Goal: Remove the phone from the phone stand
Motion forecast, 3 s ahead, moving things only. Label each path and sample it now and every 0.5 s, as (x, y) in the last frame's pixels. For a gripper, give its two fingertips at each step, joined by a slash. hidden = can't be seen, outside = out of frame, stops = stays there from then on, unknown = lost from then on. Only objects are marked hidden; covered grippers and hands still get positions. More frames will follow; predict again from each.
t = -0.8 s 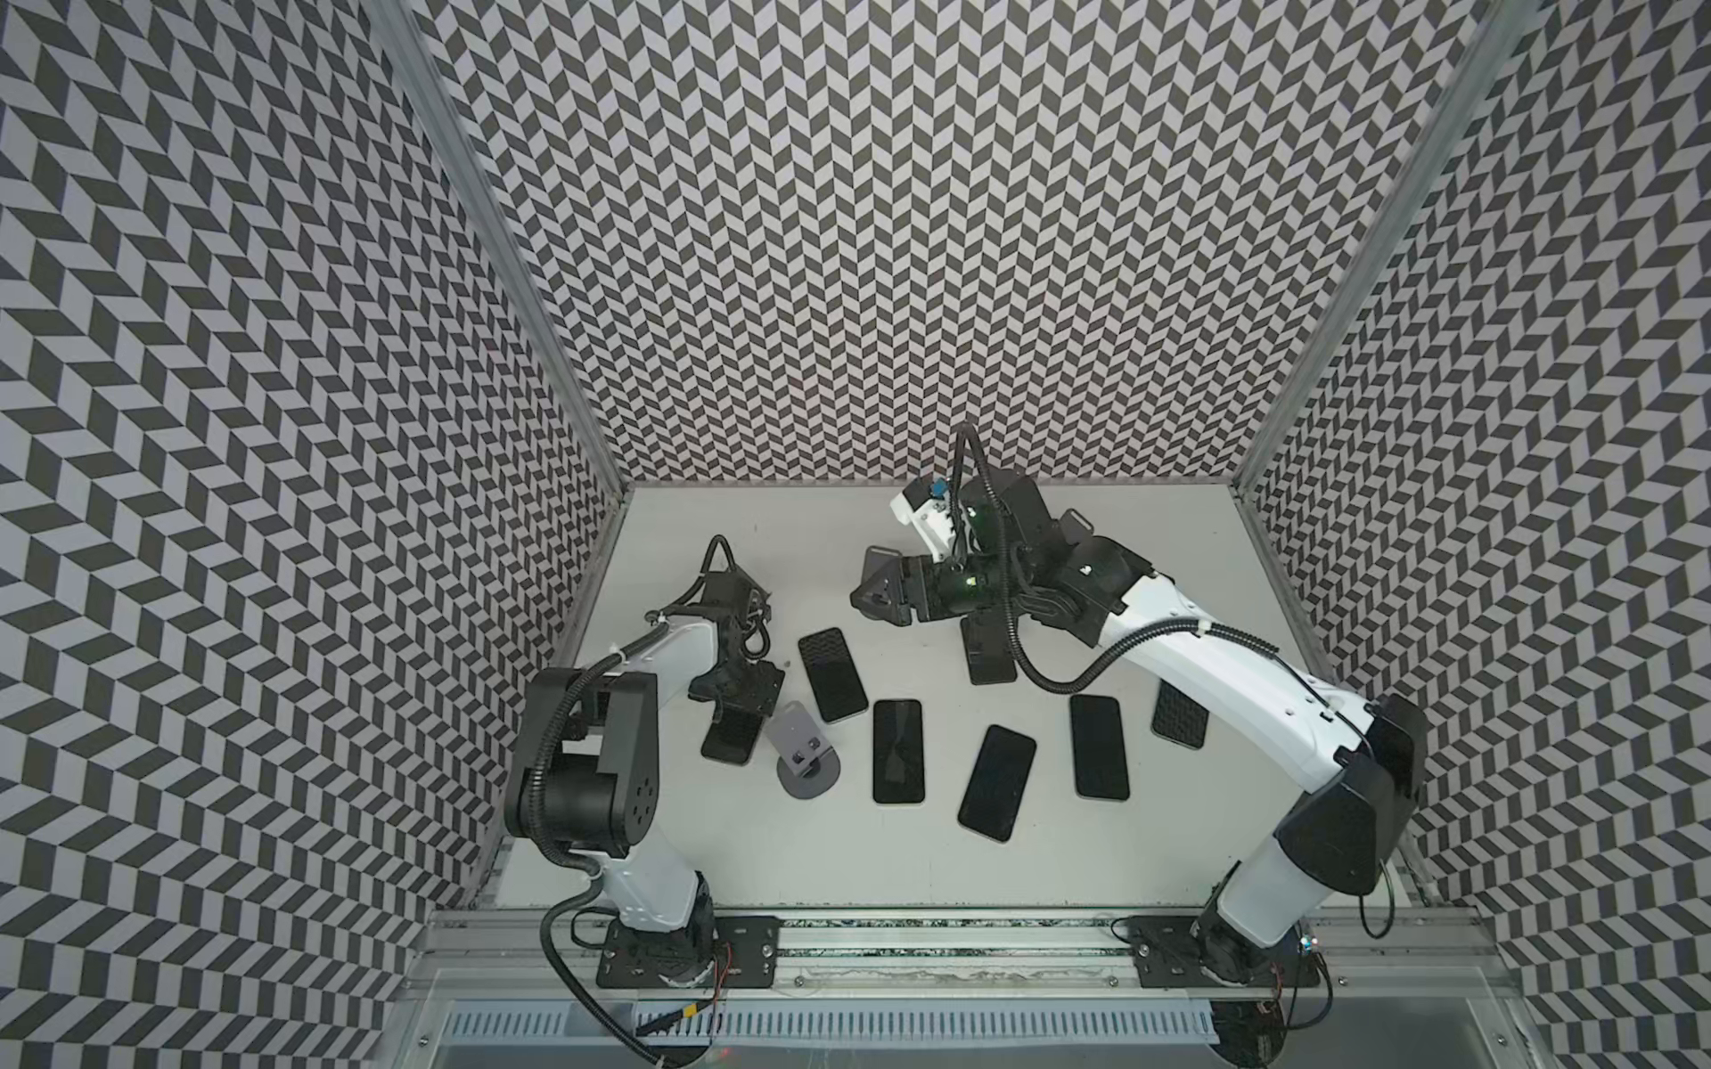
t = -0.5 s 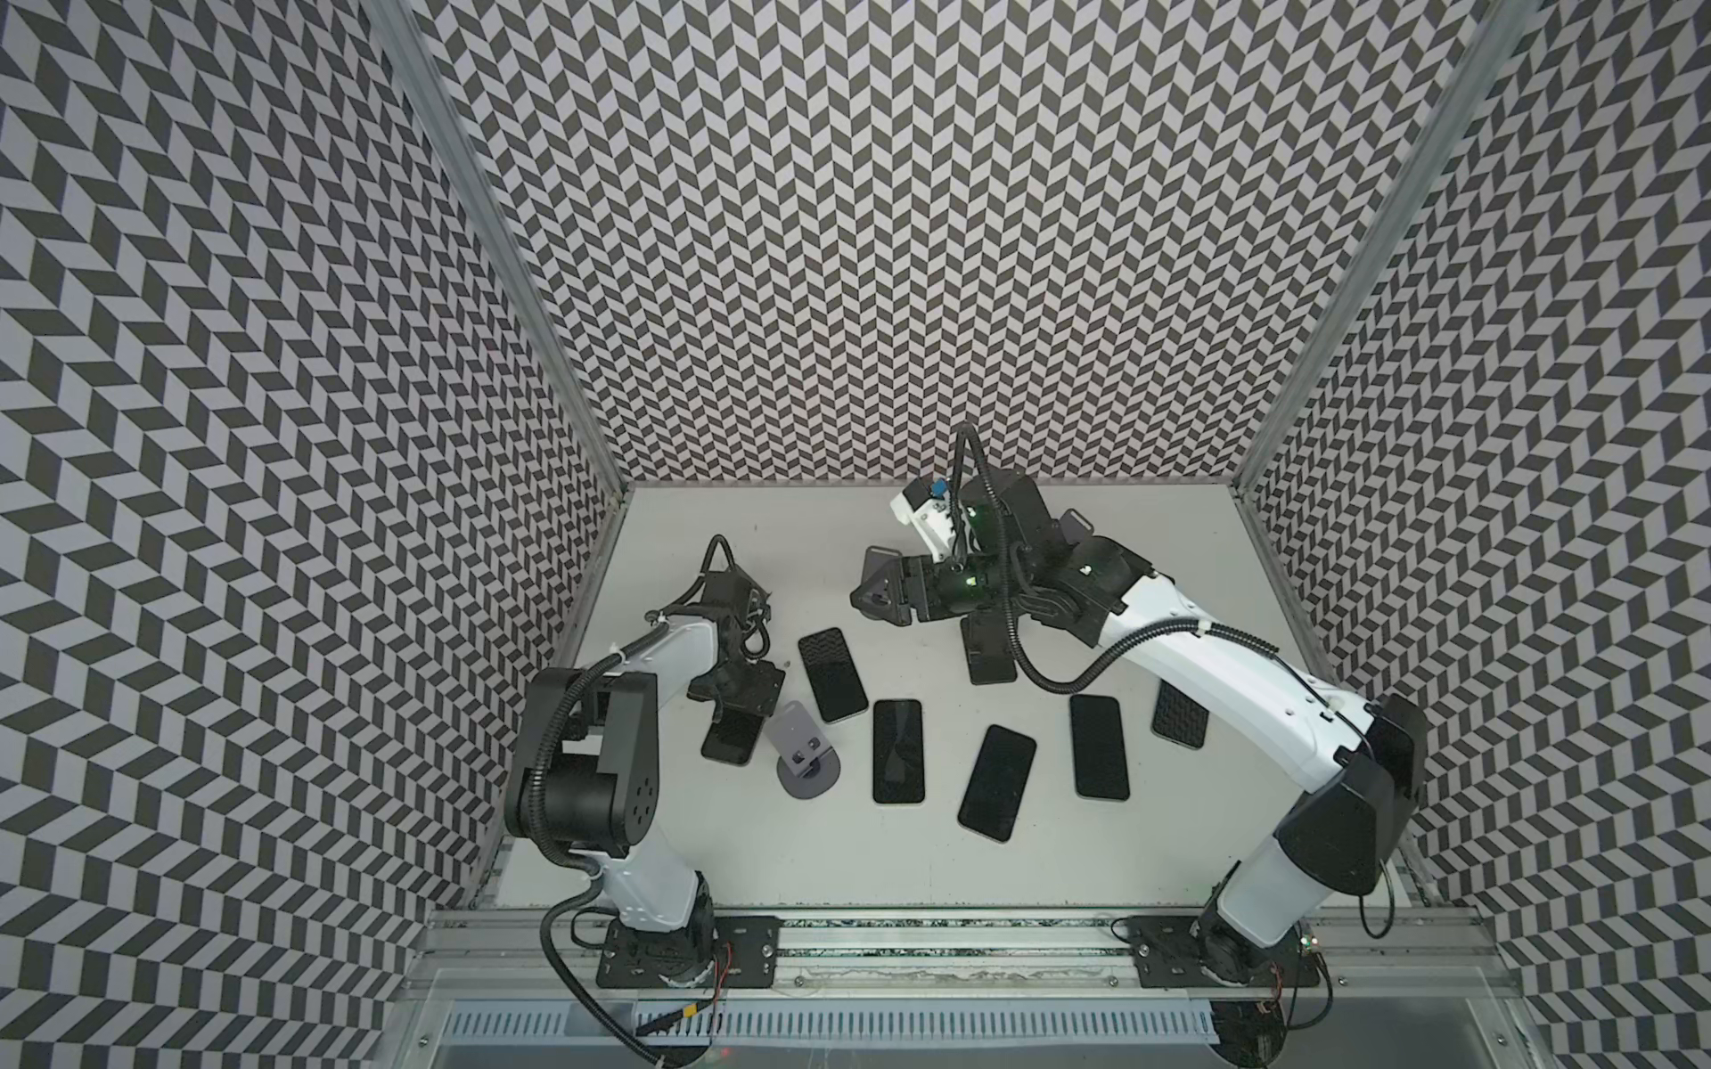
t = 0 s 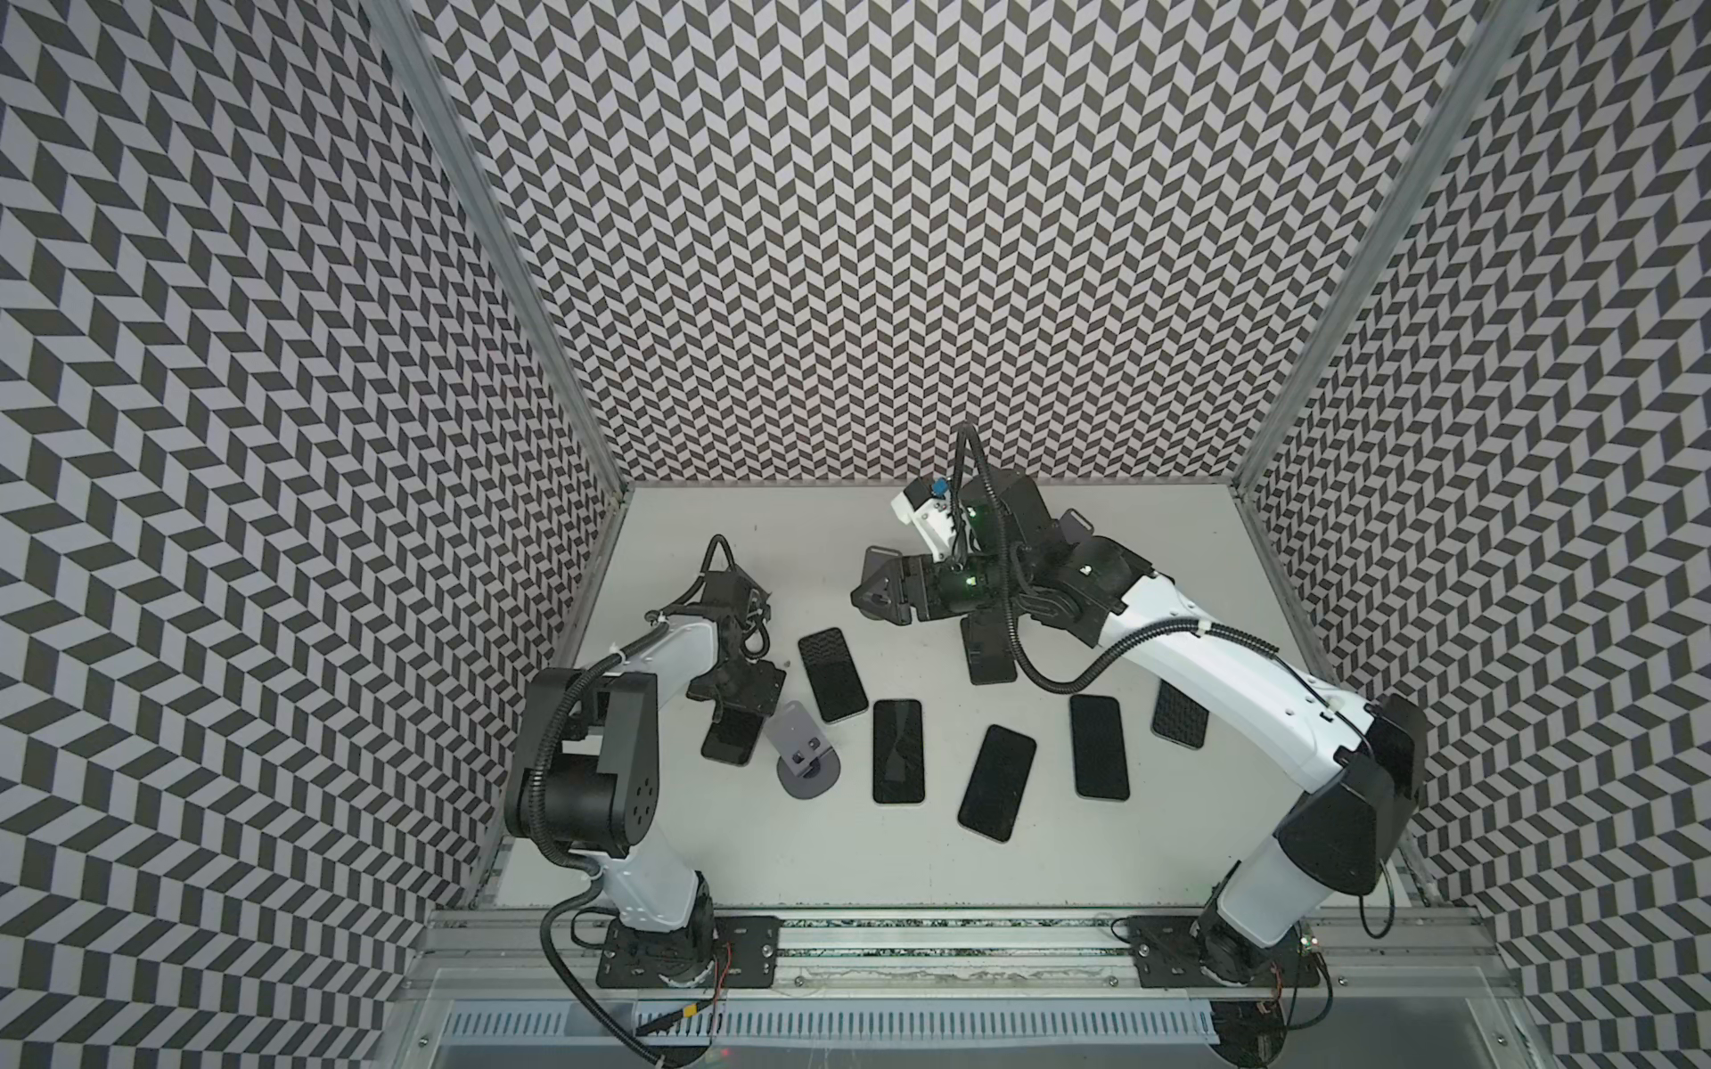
robot's left gripper: (724, 695)/(774, 707) (719, 667)/(772, 679) (691, 595)/(751, 601) (659, 617)/(725, 610) (655, 646)/(716, 630) (679, 628)/(743, 624) (663, 612)/(733, 600)
robot's right gripper: (853, 598)/(889, 594) (858, 587)/(896, 583) (901, 530)/(946, 526) (1085, 542)/(1146, 547) (1150, 605)/(1214, 612) (1131, 629)/(1190, 629) (1152, 608)/(1223, 620)

